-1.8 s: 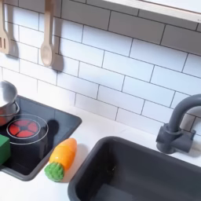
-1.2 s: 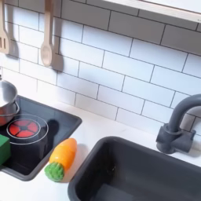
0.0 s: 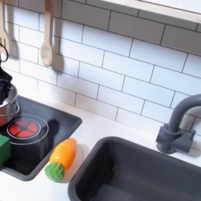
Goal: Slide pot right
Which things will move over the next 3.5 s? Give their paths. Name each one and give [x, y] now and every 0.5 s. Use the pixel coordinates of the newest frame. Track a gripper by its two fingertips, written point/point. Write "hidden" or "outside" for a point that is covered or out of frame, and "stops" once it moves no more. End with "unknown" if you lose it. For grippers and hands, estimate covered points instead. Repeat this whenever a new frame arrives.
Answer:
silver metal pot: [3, 102] [3, 103] [4, 105] [7, 111] [13, 119] [21, 122] stops
gripper: outside outside outside outside/[11, 115] [5, 114]/[27, 121] [17, 114]/[39, 122] [18, 104]/[41, 112] [18, 100]/[42, 108]

